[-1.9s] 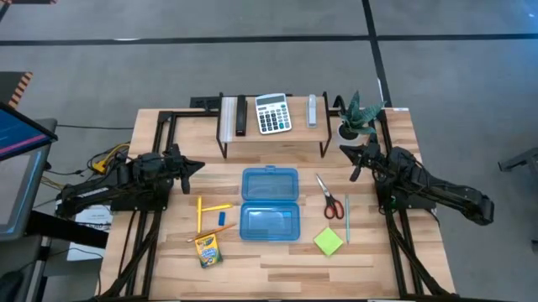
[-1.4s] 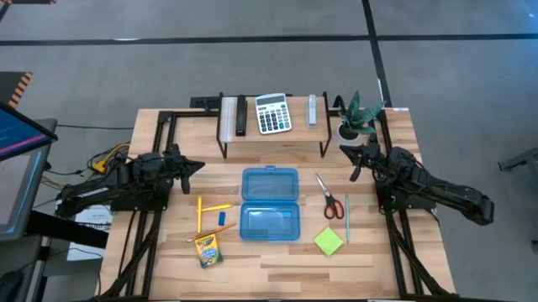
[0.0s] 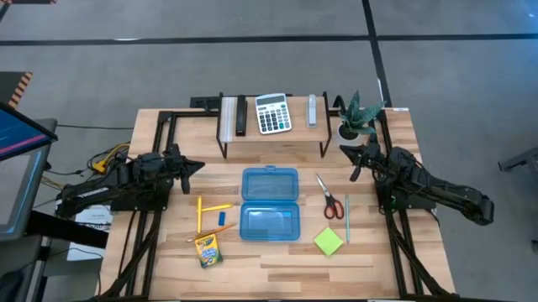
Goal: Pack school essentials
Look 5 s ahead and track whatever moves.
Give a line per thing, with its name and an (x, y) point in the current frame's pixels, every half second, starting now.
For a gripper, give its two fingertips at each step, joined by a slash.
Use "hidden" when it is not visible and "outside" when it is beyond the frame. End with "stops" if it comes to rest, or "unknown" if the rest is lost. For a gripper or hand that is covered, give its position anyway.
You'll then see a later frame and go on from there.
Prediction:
robot's left gripper: (205, 165)/(205, 165) (205, 165)/(205, 165) (204, 160)/(204, 160) (203, 153)/(203, 153) (202, 153)/(202, 153) (202, 150)/(202, 150) (206, 178)/(206, 178) (203, 196)/(203, 196) (199, 202)/(200, 202) (194, 199)/(201, 204) (195, 198)/(203, 202)

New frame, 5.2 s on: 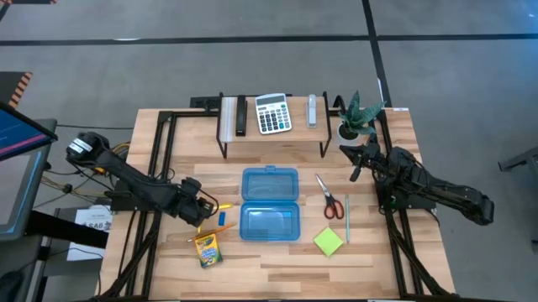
yellow pen: (199, 215) (200, 215) (198, 216) (198, 214) hidden hidden (268, 216) stops
robot's left gripper: (195, 199)/(203, 203) (199, 200)/(207, 204) (199, 201)/(204, 203) (201, 202)/(203, 203) (230, 196)/(231, 197) (271, 203)/(271, 205) (279, 208)/(279, 213) (280, 206)/(280, 214) (269, 206)/(269, 213) (260, 201)/(260, 208) (260, 201)/(260, 208)

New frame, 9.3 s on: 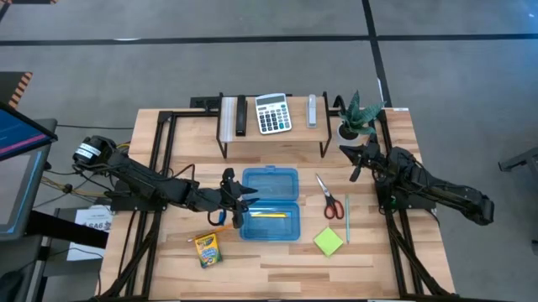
robot's left gripper: (258, 191)/(259, 198) (258, 191)/(259, 198) (258, 191)/(259, 198) (259, 191)/(260, 197) (261, 190)/(262, 197) (263, 192)/(265, 199) (263, 193)/(264, 200) (252, 199)/(253, 206) (251, 198)/(252, 206) (245, 194)/(246, 201) (245, 193)/(246, 200)
robot's right gripper: (340, 148)/(340, 146) (340, 148)/(340, 146) (340, 148)/(340, 146) (340, 148)/(340, 146) (340, 148)/(340, 146) (340, 148)/(340, 146) (340, 148)/(340, 146) (341, 144)/(341, 144) (333, 161)/(334, 159) (325, 178)/(326, 172) (326, 191)/(327, 185)

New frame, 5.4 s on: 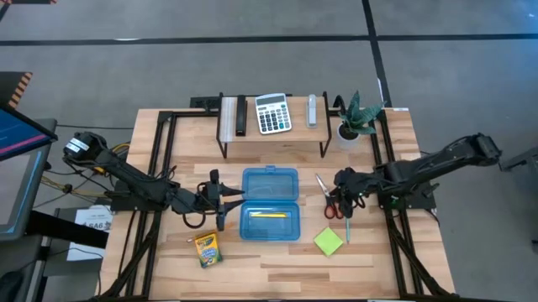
teal pen: (347, 219) (347, 219) (347, 219) (347, 219) (347, 219) (347, 219) (347, 219) (347, 219) (350, 219) (358, 221) (363, 221)
robot's right gripper: (328, 201)/(329, 195) (330, 206)/(332, 199) (330, 206)/(332, 199) (331, 210)/(333, 202) (329, 212)/(332, 205) (326, 216)/(328, 208) (327, 216)/(330, 208) (330, 215)/(334, 207) (333, 212)/(337, 204) (337, 208)/(341, 200) (337, 208)/(342, 200)

